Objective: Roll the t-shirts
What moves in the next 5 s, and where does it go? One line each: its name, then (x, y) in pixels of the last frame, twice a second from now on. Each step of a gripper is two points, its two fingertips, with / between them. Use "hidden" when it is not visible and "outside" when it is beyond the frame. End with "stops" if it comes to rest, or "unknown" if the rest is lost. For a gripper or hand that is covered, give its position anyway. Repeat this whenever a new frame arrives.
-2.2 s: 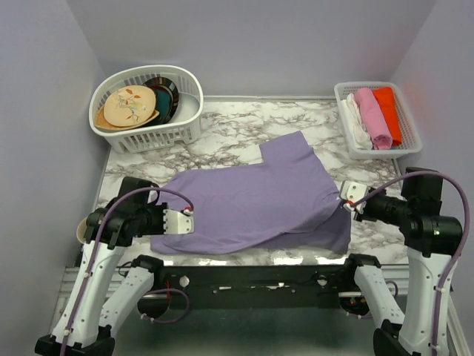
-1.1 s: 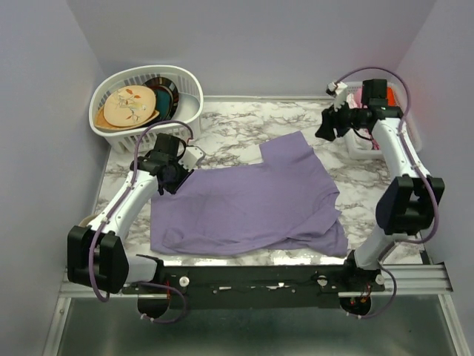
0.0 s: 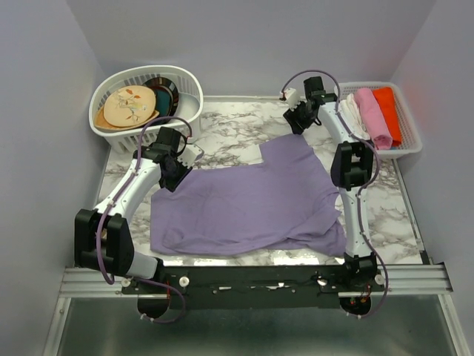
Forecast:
purple t-shirt: (256, 203) (256, 203) (256, 203) (256, 201) (257, 200) (257, 200) (257, 200) (257, 200) (259, 200) (265, 200) (265, 200)
robot's left gripper: (169, 184)/(174, 188) (169, 186)/(174, 190) (158, 183)/(166, 188) (157, 182)/(166, 186) (165, 178)/(170, 180) (168, 188)/(168, 188) (155, 185)/(175, 194) (164, 193)/(171, 196) (174, 185)/(174, 185) (190, 185)/(205, 200) (200, 184)/(208, 190)
robot's right gripper: (294, 133)/(301, 125) (296, 136)/(302, 130) (297, 135)/(297, 135) (300, 116)/(300, 116) (301, 125)/(301, 125) (301, 124)/(301, 124) (301, 126)/(301, 126) (302, 127)/(302, 127) stops

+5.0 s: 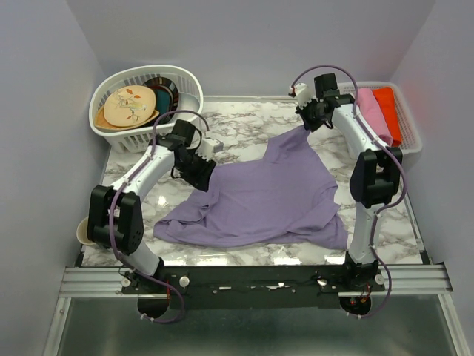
purple t-shirt: (265, 200) (265, 200) (265, 199) (263, 198) (257, 196) (253, 195) (250, 195) (247, 197) (248, 203) (249, 206) (249, 208)
robot's left gripper: (200, 184)/(208, 190) (206, 201)/(212, 209) (209, 207)/(209, 207) (188, 179)/(188, 179) (172, 160)/(172, 160) (158, 158)/(158, 158) (149, 160)/(149, 160) (154, 172)/(154, 172) (149, 183)/(149, 183) (150, 188)/(150, 188) (151, 196)/(151, 196)
robot's right gripper: (305, 128)/(305, 128) (305, 129)/(305, 129) (305, 129)/(305, 129) (313, 125)/(313, 125) (317, 121)/(317, 121) (318, 122)/(318, 122) (318, 127)/(318, 127) (323, 150)/(323, 150) (325, 177)/(325, 177) (329, 188)/(329, 188) (332, 194)/(332, 194)

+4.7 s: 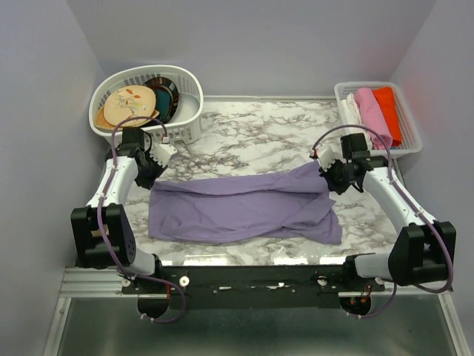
robot's left gripper: (152, 185)/(152, 185) (150, 204)/(150, 204) (148, 210)/(148, 211) (146, 180)/(155, 186) (155, 189)/(155, 189) (157, 198)/(157, 198) (157, 196)/(157, 196) (154, 195)/(159, 197) (148, 190)/(160, 194) (152, 188)/(167, 191) (155, 191)/(169, 193)
robot's right gripper: (330, 188)/(330, 188) (333, 197)/(333, 197) (329, 206)/(332, 204) (316, 171)/(321, 168) (315, 170)/(320, 168) (326, 171)/(326, 171) (325, 165)/(332, 163) (323, 169)/(330, 167) (327, 170)/(327, 170) (328, 156)/(328, 156) (327, 162)/(327, 162)

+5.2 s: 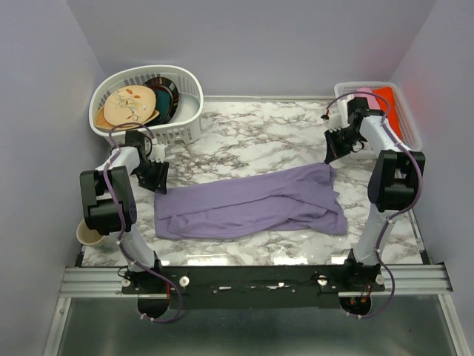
purple t-shirt: (256, 204) (252, 180) (249, 157) (260, 169) (274, 186) (272, 207) (265, 228) (262, 219) (260, 200) (260, 194) (260, 194)
robot's left gripper: (157, 190)/(166, 192) (161, 192)/(161, 192) (146, 149)/(146, 149) (135, 139)/(135, 139) (109, 138)/(109, 138) (113, 126)/(113, 126) (172, 185)/(172, 185) (167, 166)/(167, 166) (168, 156)/(168, 156) (158, 155)/(171, 162) (163, 186)/(176, 196)
robot's right gripper: (327, 162)/(327, 162) (329, 159)/(329, 159) (352, 128)/(352, 128) (381, 123)/(381, 123) (438, 154)/(438, 154) (440, 135)/(440, 135) (343, 163)/(343, 163) (335, 142)/(335, 142) (329, 131)/(329, 131) (336, 140)/(342, 137) (336, 189)/(341, 181)

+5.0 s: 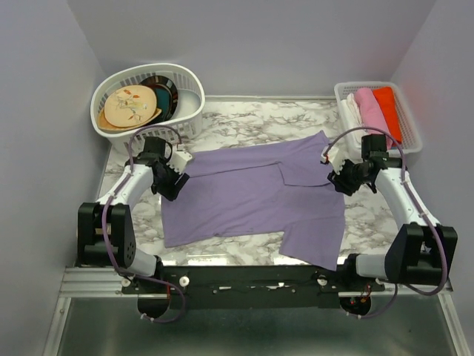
robot's left gripper: (164, 187)/(176, 197) (173, 187)/(173, 187) (178, 171)/(178, 171) (175, 164)/(175, 164) (177, 147)/(177, 147) (179, 154)/(197, 168) (168, 162)/(185, 177) (158, 165)/(175, 179) (156, 163)/(173, 176) (152, 160)/(169, 172) (155, 155)/(173, 166)
robot's right gripper: (336, 190)/(340, 181) (326, 156)/(328, 153) (318, 154)/(318, 154) (315, 142)/(315, 142) (320, 137)/(322, 132) (322, 215)/(318, 204) (325, 244)/(320, 236) (336, 254)/(330, 248) (328, 268)/(320, 261) (331, 268)/(322, 262) (328, 262)/(321, 257)

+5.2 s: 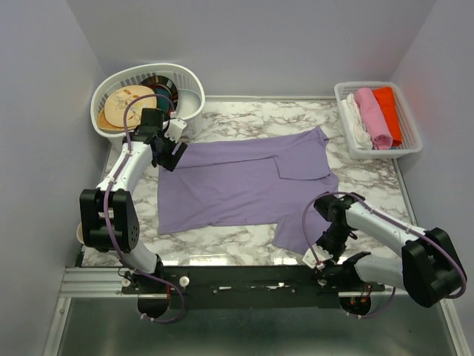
purple t-shirt: (255, 187) (255, 187) (254, 186) (254, 185) (254, 185) (254, 185) (254, 186) (254, 185) (253, 181) (252, 174) (252, 170)
robot's left gripper: (154, 155)/(172, 165) (152, 158)/(170, 169) (155, 203)/(162, 220) (155, 216)/(162, 232) (154, 220)/(162, 232) (156, 225)/(162, 234) (159, 227)/(164, 235) (165, 238)/(165, 238) (165, 219)/(165, 219) (165, 207)/(165, 207) (167, 188)/(167, 188)
robot's right gripper: (328, 262)/(322, 258) (323, 259)/(323, 259) (309, 235)/(309, 235) (310, 237)/(310, 237) (310, 237)/(310, 237) (310, 237)/(310, 237) (310, 238)/(310, 238) (311, 235)/(311, 235) (317, 206)/(317, 206) (333, 159)/(333, 159) (330, 131)/(330, 131)

